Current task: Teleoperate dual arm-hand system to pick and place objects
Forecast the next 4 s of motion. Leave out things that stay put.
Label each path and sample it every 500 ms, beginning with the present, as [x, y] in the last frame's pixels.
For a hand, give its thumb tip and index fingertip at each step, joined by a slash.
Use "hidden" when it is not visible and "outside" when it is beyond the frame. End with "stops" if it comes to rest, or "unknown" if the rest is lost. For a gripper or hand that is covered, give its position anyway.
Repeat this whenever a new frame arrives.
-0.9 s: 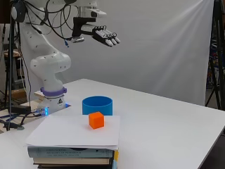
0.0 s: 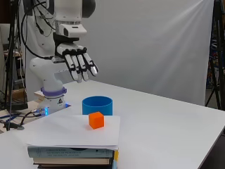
orange cube: [96, 120] [96, 120] [96, 120] [96, 120] [93, 119] [91, 118] hidden hidden hidden
five-fingered robot hand: [91, 70]/[96, 75] [107, 90]/[119, 98] [116, 107]/[131, 117] [109, 110]/[119, 120] [104, 104]/[113, 110] [94, 106]/[90, 110] [91, 107]/[87, 111] [92, 107]/[89, 110] [92, 107]/[91, 110]

